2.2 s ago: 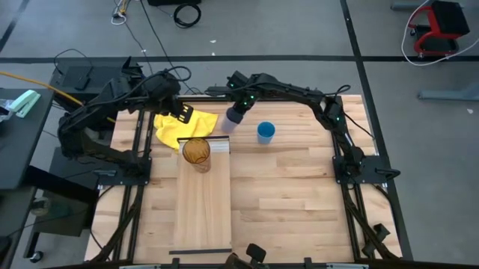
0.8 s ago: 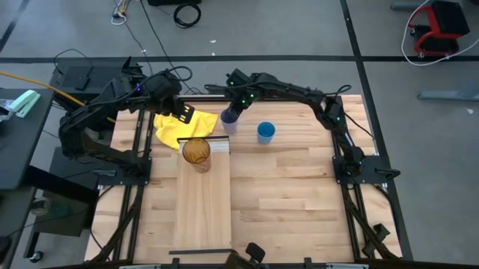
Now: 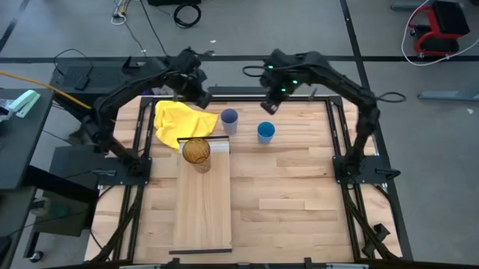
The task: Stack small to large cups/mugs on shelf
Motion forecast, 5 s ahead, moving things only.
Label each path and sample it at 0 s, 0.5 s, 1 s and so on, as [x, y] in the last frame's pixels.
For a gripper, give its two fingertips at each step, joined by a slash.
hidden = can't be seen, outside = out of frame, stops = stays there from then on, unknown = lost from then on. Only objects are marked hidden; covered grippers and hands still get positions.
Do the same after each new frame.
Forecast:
purple plastic cup: [229, 122] [229, 122] [229, 122] [229, 122] [229, 122] [229, 122] [230, 122] [234, 117] [240, 108] [246, 100] [236, 134]
robot's left gripper: [207, 104]/[209, 105] [229, 110]/[231, 111] [236, 117]/[239, 118] [228, 114]/[231, 115] [223, 112]/[226, 113] [219, 114]/[222, 115] [221, 116]/[224, 117] [223, 118]/[225, 118] [231, 107]/[231, 107] [233, 93]/[234, 93] [239, 127]/[239, 127]
robot's right gripper: [266, 104]/[268, 102] [293, 117]/[295, 115] [300, 129]/[301, 127] [296, 127]/[297, 125] [294, 126]/[295, 124] [293, 125]/[294, 123] [292, 125]/[294, 123] [292, 125]/[294, 123] [291, 124]/[292, 122] [291, 124]/[292, 122] [293, 119]/[295, 117]

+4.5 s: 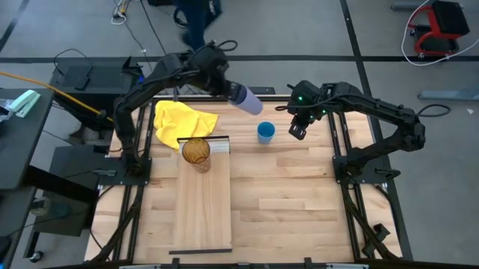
purple plastic cup: [246, 100] [236, 134] [226, 169] [218, 192] [214, 198] [212, 197] [206, 194] stops
robot's left gripper: [233, 93]/[234, 93] [239, 127]/[239, 127] [210, 173]/[211, 173] [206, 178]/[206, 178] [198, 196]/[199, 197] [199, 188]/[200, 188] [191, 185]/[192, 185] [188, 188]/[188, 188] stops
robot's right gripper: [291, 124]/[292, 122] [293, 119]/[295, 117] [293, 116]/[294, 114] [291, 115]/[293, 113] [291, 114]/[292, 112] [290, 114]/[291, 112] [284, 118]/[285, 115] [279, 121]/[280, 119] stops

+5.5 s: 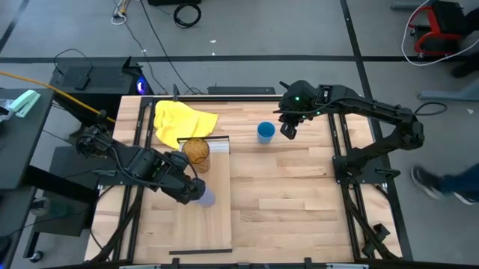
robot's left gripper: [187, 186]/[188, 186] [186, 185]/[189, 186] [187, 184]/[192, 185] [189, 182]/[193, 184] [185, 162]/[186, 162] [184, 148]/[185, 149] [165, 136]/[165, 136] [172, 152]/[172, 152] [186, 152]/[187, 152] [177, 146]/[178, 147] [159, 128]/[160, 128]

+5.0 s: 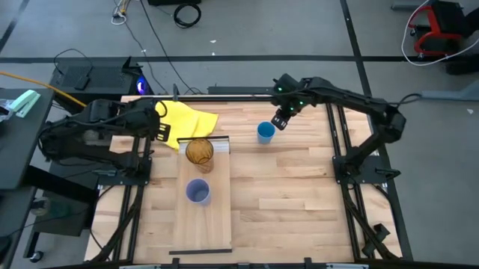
blue plastic cup: [266, 132] [266, 132] [266, 132] [266, 132] [268, 126] [267, 121] [256, 118] [244, 116] [235, 119] [228, 120] [225, 122]
robot's right gripper: [276, 119]/[278, 116] [270, 125]/[273, 121] [267, 128]/[270, 125] [268, 126]/[269, 125] [272, 125]/[272, 125] [273, 110]/[273, 110] [260, 102]/[260, 102] [245, 106]/[245, 106] [237, 110]/[237, 110] [229, 111]/[229, 111] [228, 116]/[228, 116]

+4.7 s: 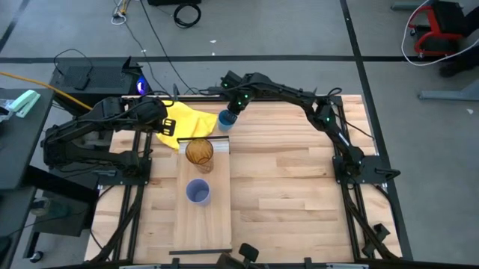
robot's left gripper: [161, 124]/[162, 124] [162, 124]/[163, 124] [168, 122]/[169, 123] [173, 114]/[175, 115] [185, 110]/[189, 111] [199, 112]/[203, 113] [200, 110]/[204, 111] [202, 110]/[206, 111] [211, 112]/[215, 113] [211, 116]/[215, 116] [212, 118]/[216, 118]
robot's right gripper: [229, 113]/[229, 113] [227, 116]/[228, 116] [226, 115]/[226, 114] [225, 115]/[226, 114] [224, 115]/[225, 114] [223, 116]/[224, 115] [219, 115]/[222, 112] [223, 107]/[226, 105] [249, 107]/[251, 104] [278, 99]/[280, 96] [293, 112]/[295, 109]

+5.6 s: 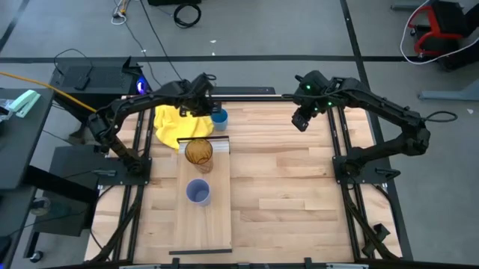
blue plastic cup: [219, 120] [219, 120] [219, 120] [220, 121] [229, 108] [232, 114] [229, 135] [222, 167] [191, 213] [186, 224] [189, 218]
robot's left gripper: [209, 115]/[212, 114] [210, 116]/[214, 116] [211, 119]/[215, 118] [213, 118]/[215, 118] [222, 112]/[222, 112] [223, 89]/[223, 89] [218, 95]/[218, 95] [216, 154]/[216, 154] [184, 201]/[184, 201] [179, 215]/[179, 215] [179, 212]/[180, 212]

